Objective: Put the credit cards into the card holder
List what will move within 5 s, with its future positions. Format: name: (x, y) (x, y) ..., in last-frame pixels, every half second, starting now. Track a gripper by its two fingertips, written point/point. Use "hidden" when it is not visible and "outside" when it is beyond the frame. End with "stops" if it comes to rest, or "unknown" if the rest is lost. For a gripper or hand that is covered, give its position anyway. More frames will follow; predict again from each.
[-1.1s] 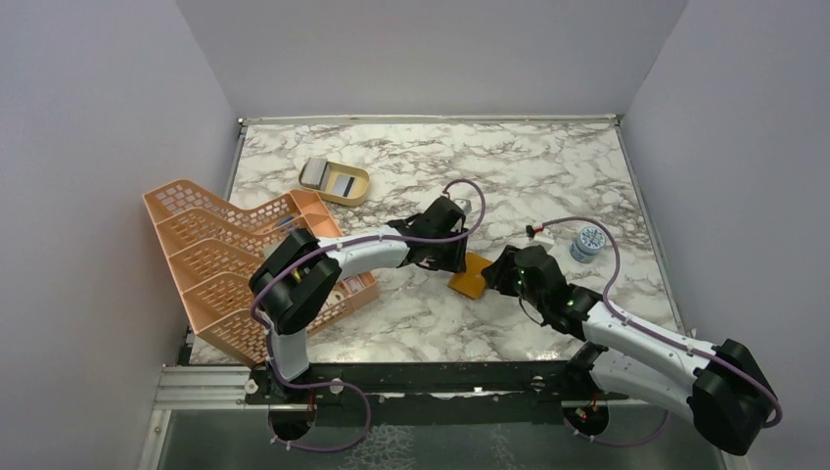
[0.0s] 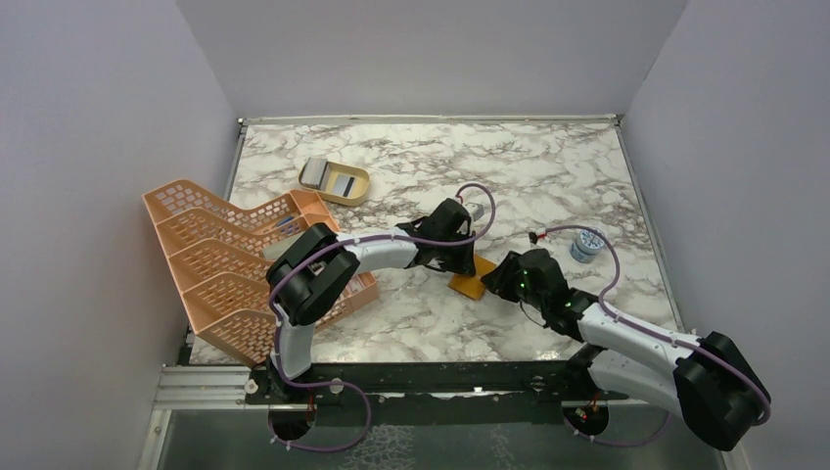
robot's left gripper: (473, 271)/(473, 271) (470, 270)/(472, 270) (456, 260)/(465, 261) (456, 277)/(463, 278) (458, 280)/(463, 281) stops

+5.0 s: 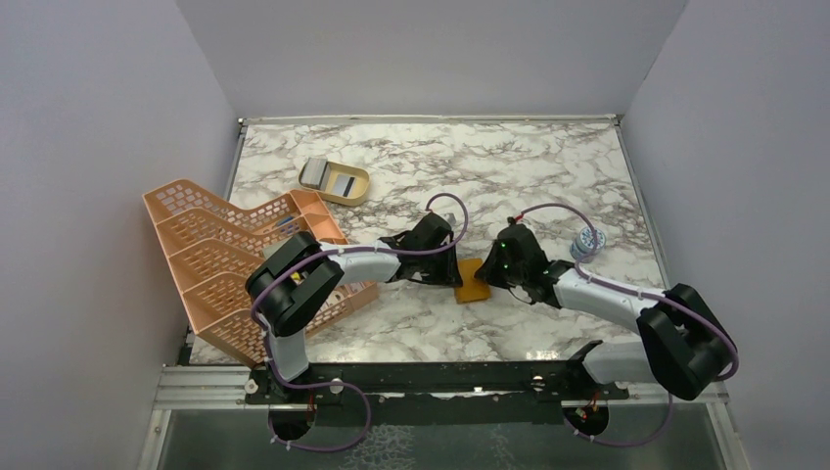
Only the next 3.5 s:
robot's left gripper: (456, 284)/(461, 284) (456, 284)/(462, 284) (448, 284)/(457, 284) (416, 237)/(450, 240) (381, 200)/(420, 210) (375, 229)/(410, 239) stops
robot's right gripper: (477, 275)/(479, 276) (476, 276)/(478, 277) (468, 273)/(469, 273) (467, 255)/(487, 258) (499, 215)/(534, 219) (498, 242)/(532, 245) stops

